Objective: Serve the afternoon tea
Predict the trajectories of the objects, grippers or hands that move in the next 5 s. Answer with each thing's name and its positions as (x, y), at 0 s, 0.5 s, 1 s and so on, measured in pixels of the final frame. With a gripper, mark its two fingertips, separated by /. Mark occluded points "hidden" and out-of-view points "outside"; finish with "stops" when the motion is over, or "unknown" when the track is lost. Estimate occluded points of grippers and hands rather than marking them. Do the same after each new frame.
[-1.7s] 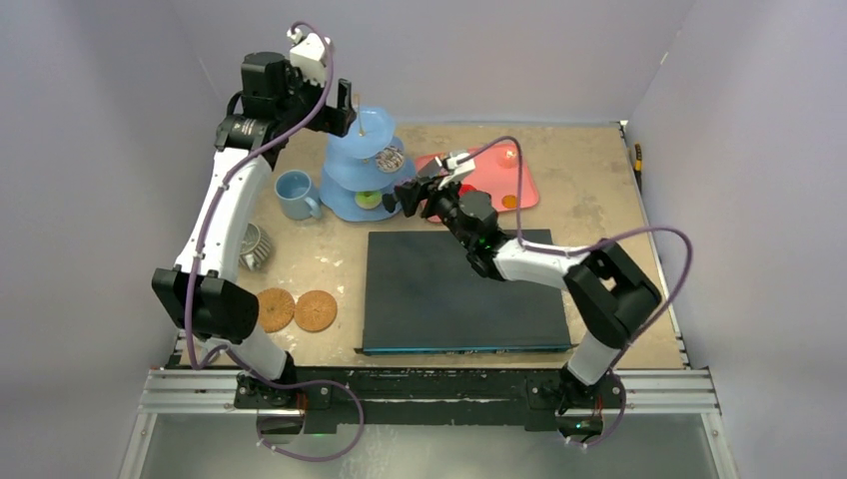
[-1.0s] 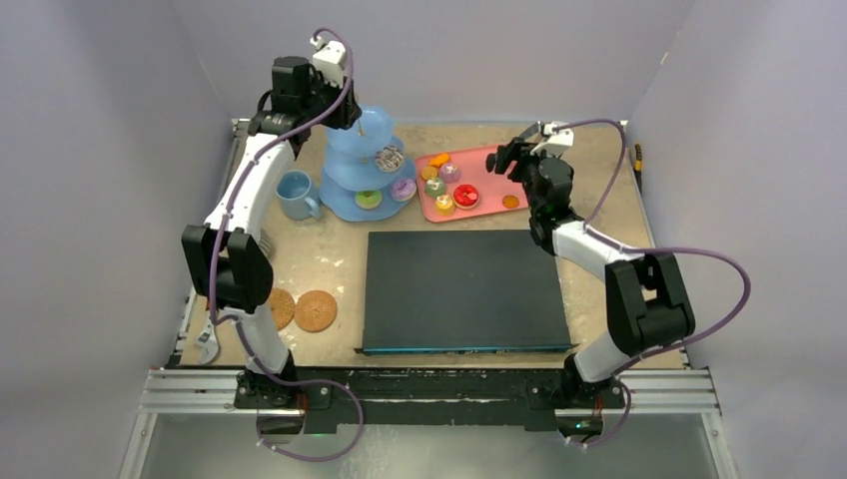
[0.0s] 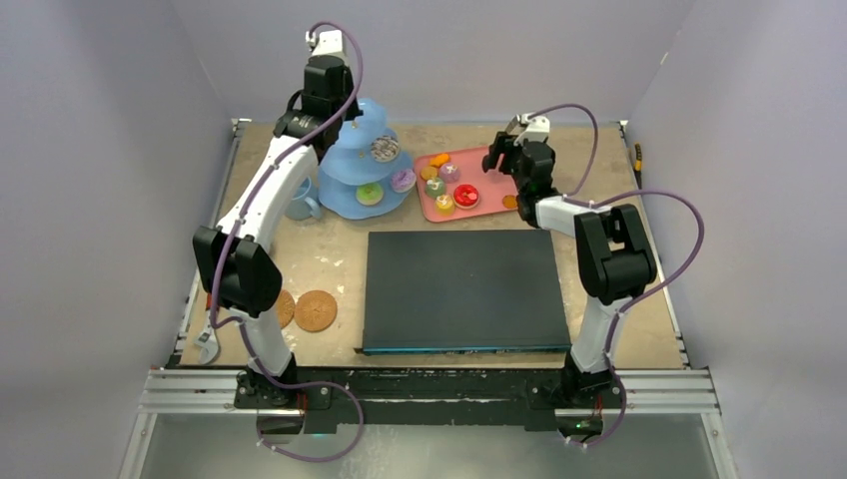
red fruit tart: (466, 196) (466, 196) (466, 196) (466, 196) (466, 196) (466, 196) (466, 184) (442, 168) (409, 164) (375, 169) (362, 168)
robot's left gripper: (347, 99)/(349, 98) (338, 103)/(365, 98) (330, 91)/(369, 111) (344, 108)/(364, 137) (352, 113)/(363, 134) (367, 125)/(367, 126) (359, 122)/(360, 123) (357, 111)/(359, 112) (350, 125)/(352, 126) (348, 119)/(350, 119) (339, 119)/(363, 122)
robot's right gripper: (491, 146)/(517, 146) (460, 169)/(485, 165) (459, 179)/(484, 174) (460, 181)/(483, 177) (461, 181)/(482, 178) (462, 182)/(482, 179) (466, 170)/(484, 167) (448, 155)/(466, 150) (415, 154)/(434, 147) (375, 162)/(392, 153) (365, 159)/(382, 150)

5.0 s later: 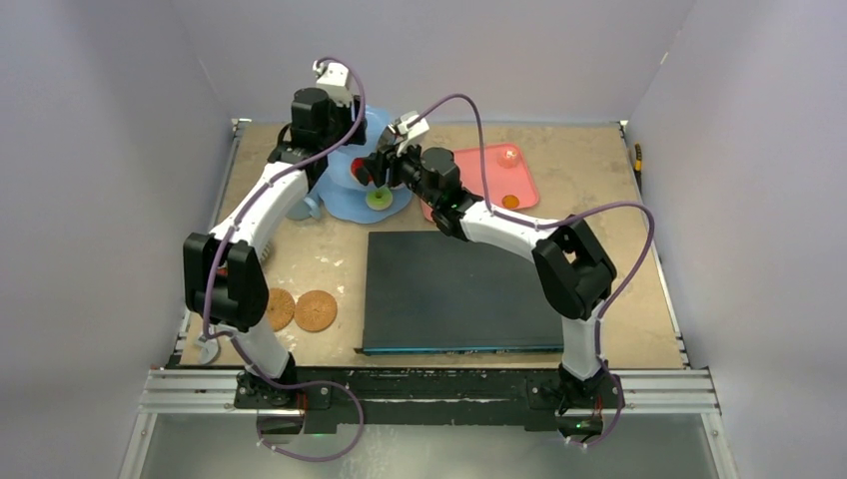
blue mug: (298, 195) (298, 195) (298, 195) (289, 194) (275, 194) stops
robot's left gripper: (339, 118)/(365, 122) (274, 116)/(314, 120) (272, 173)/(300, 176) (276, 181)/(280, 182) (252, 186)/(256, 187) (249, 121)/(274, 140) (334, 103)/(347, 126) (353, 91)/(362, 111) (359, 118)/(364, 127) stops
robot's right gripper: (365, 159)/(382, 149) (362, 163)/(383, 152) (372, 167)/(394, 155) (390, 170)/(413, 157) (409, 172)/(431, 162) (434, 167)/(457, 159) (437, 170)/(460, 163) stops

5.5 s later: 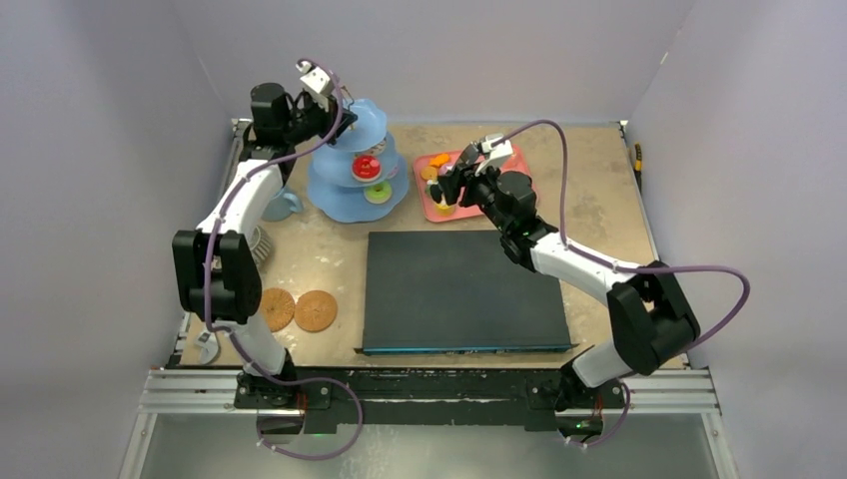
yellow cupcake: (445, 204) (445, 204) (445, 204) (445, 204) (440, 191) (390, 204) (379, 207) stops
robot's left gripper: (355, 114)/(356, 115) (338, 124)/(340, 124) (339, 122)/(347, 123) (317, 122)/(357, 131) (302, 129)/(343, 146) (275, 124)/(316, 137) (277, 123)/(318, 136) stops
robot's right gripper: (440, 175)/(461, 169) (439, 183)/(459, 177) (439, 182)/(461, 176) (435, 187)/(455, 181) (431, 175)/(448, 169) (380, 186)/(395, 178) (375, 193)/(390, 185) (372, 192)/(387, 186) (369, 190)/(387, 184) (382, 194)/(405, 187) (432, 170)/(456, 167)

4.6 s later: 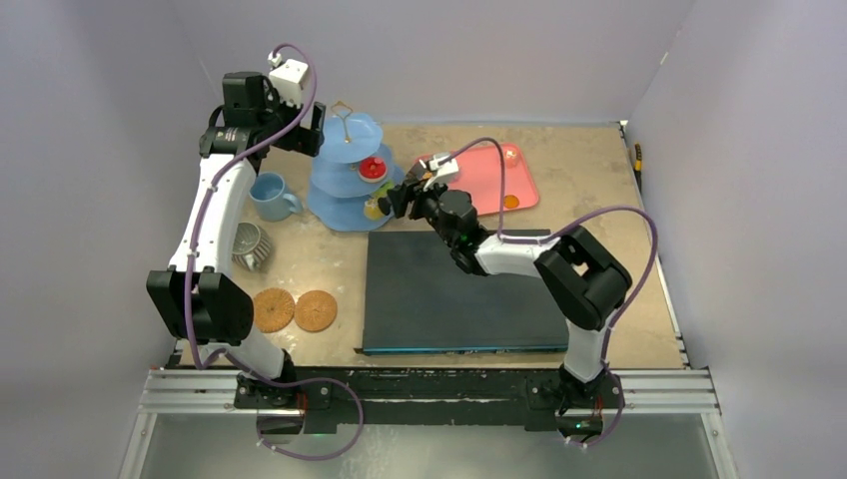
green cupcake: hidden hidden hidden (424, 187) (388, 188) (361, 189) (352, 188) stops
robot's right gripper: (390, 189)/(414, 182) (435, 171)/(459, 169) (430, 169)/(448, 166) (435, 169)/(451, 166) (391, 176)/(406, 170) (362, 173)/(376, 167) (352, 166)/(367, 160) (352, 171)/(369, 165) (355, 163)/(376, 156) (417, 159)/(439, 155) (442, 154)/(463, 151)

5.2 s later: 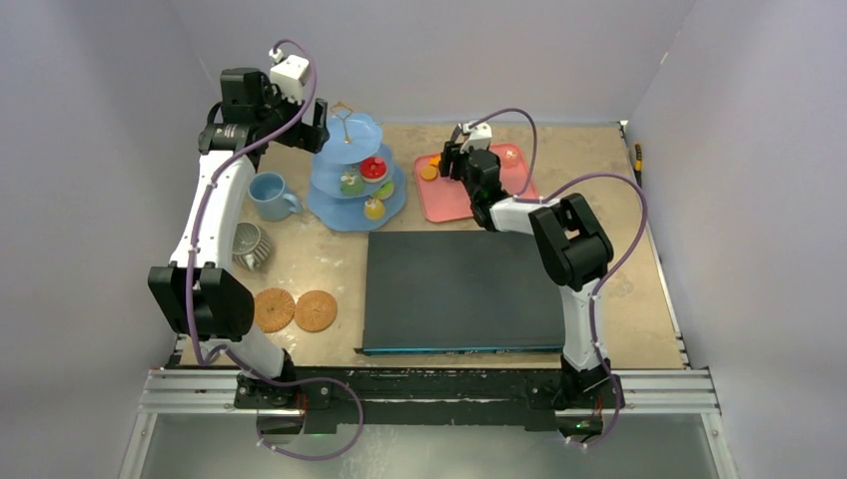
red fruit tart: (373, 169) (373, 169) (373, 169) (373, 169) (376, 162) (376, 155) (378, 151) (368, 151) hidden hidden hidden
yellow cupcake: (375, 209) (375, 209) (375, 209) (375, 209) (378, 207) (384, 201) (390, 197) (384, 193) (385, 194) (386, 195) hidden
green cupcake: (351, 184) (351, 184) (351, 184) (351, 184) (361, 179) (368, 175) (378, 172) stops
pink cupcake: hidden hidden hidden (451, 168) (448, 164) (446, 169) (442, 173) (436, 175) (431, 178) (408, 188) (387, 210)
chocolate-drizzled white donut: hidden hidden hidden hidden hidden hidden (344, 152) (333, 157) (331, 165) stops
robot's left gripper: (290, 120)/(328, 135) (300, 116)/(335, 132) (327, 111)/(348, 128) (339, 103)/(350, 116) (345, 111)/(347, 114) (346, 103)/(348, 104) (353, 99)/(355, 100) (339, 98)/(340, 99) (339, 112)/(341, 112) (338, 110)/(346, 111) (317, 95)/(359, 101)
robot's right gripper: (443, 153)/(464, 150) (441, 151)/(457, 149) (450, 148)/(465, 146) (451, 146)/(466, 144) (451, 142)/(466, 139) (447, 149)/(462, 146) (443, 151)/(458, 148) (436, 154)/(451, 151) (433, 155)/(448, 152) (407, 165)/(422, 159) (387, 188)/(402, 181)

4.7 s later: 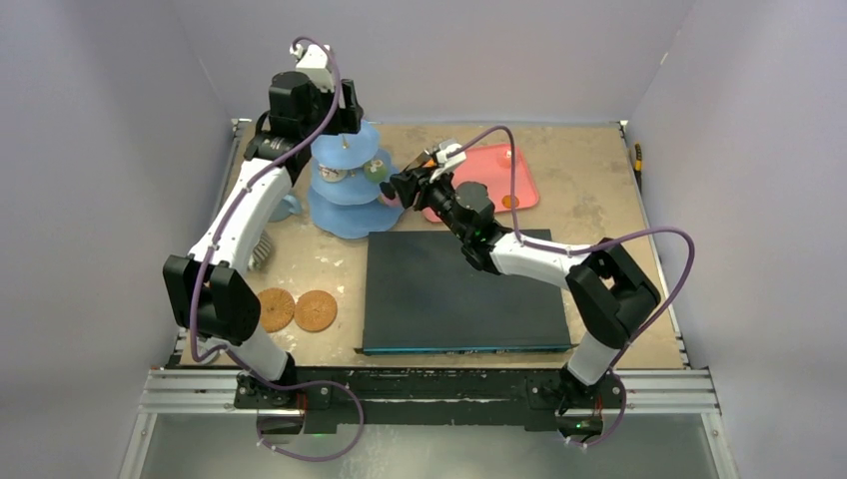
pink cupcake: (389, 197) (385, 216) (381, 220) (375, 214) stops
robot's left gripper: (331, 108)/(361, 110) (305, 89)/(350, 101) (252, 94)/(299, 100) (261, 99)/(306, 107) (264, 100)/(309, 108) stops
robot's right gripper: (393, 175)/(408, 168) (386, 198)/(401, 191) (381, 201)/(395, 195) (374, 194)/(389, 189) (369, 194)/(390, 187) (386, 186)/(409, 179) (431, 144)/(454, 142) (433, 143)/(455, 141) (431, 141)/(449, 139) (440, 141)/(455, 139) (442, 131)/(456, 129)

